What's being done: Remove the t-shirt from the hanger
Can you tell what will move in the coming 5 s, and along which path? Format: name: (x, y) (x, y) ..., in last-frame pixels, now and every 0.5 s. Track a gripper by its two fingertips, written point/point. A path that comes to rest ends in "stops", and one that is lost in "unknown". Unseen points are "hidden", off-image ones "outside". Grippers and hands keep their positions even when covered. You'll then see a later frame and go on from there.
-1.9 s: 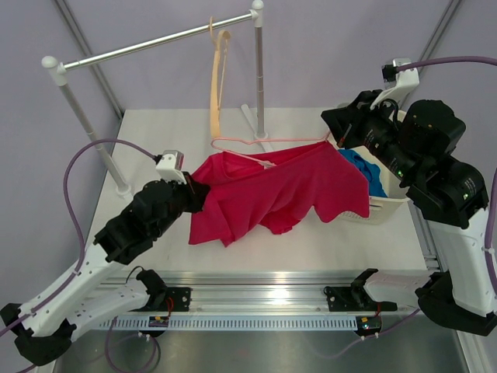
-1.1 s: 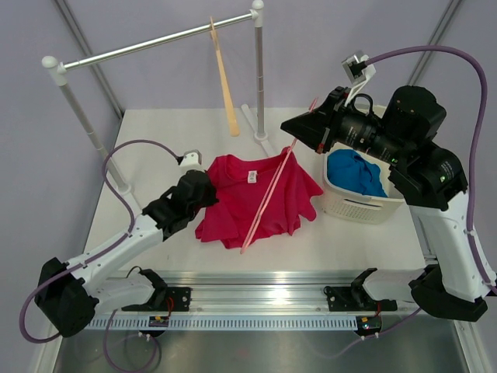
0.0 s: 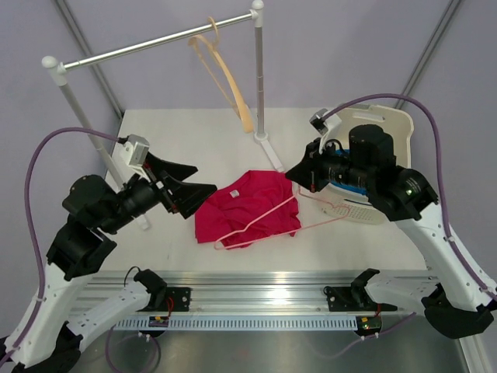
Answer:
pink wire hanger: (286, 216) (273, 210) (268, 206) (253, 203) (210, 192) (155, 152) (131, 120) (127, 105) (133, 107) stops
robot's left gripper: (199, 168)/(217, 184) (240, 200)/(253, 214) (244, 208)/(244, 208) (232, 213)/(232, 213) (192, 208)/(193, 208) (153, 174)/(154, 174) (135, 138)/(136, 138) (137, 120)/(137, 120) (143, 124)/(143, 124) (145, 127)/(148, 126) (131, 133)/(167, 126)
robot's right gripper: (287, 174)/(287, 174) (273, 168)/(273, 168) (273, 165)/(274, 165) (269, 168)/(291, 159) (288, 168)/(314, 159) (303, 175)/(328, 163) (316, 194)/(340, 179) (318, 198)/(341, 183) (318, 197)/(341, 182) (317, 197)/(341, 182) (314, 199)/(337, 184)

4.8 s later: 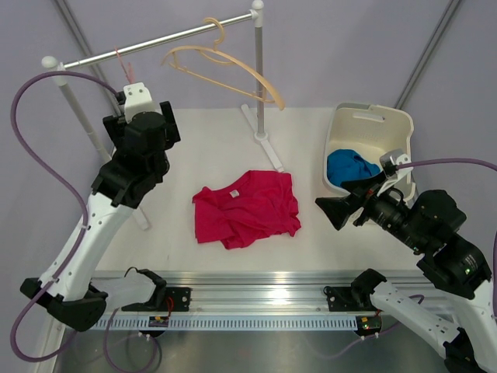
red t-shirt: (248, 208) (248, 208) (248, 208) (248, 208) (255, 210) (263, 212) (262, 212) (323, 140) (351, 149) (358, 161) (354, 160)
robot's left gripper: (126, 132)/(162, 122) (156, 143)/(189, 144) (221, 186)/(248, 197) (234, 206)/(257, 217) (251, 211)/(252, 211) (270, 194)/(270, 194) (259, 187)/(278, 201) (236, 175)/(261, 185) (231, 200)/(256, 207) (232, 202)/(257, 210) (230, 198)/(254, 207)
robot's right gripper: (317, 198)/(340, 182) (309, 204)/(331, 189) (309, 207)/(331, 192) (314, 207)/(337, 193) (310, 208)/(332, 194) (276, 208)/(295, 195) (277, 205)/(277, 205) (339, 122)/(339, 122) (378, 109)/(378, 109) (349, 140)/(366, 144) (335, 128)/(362, 138)

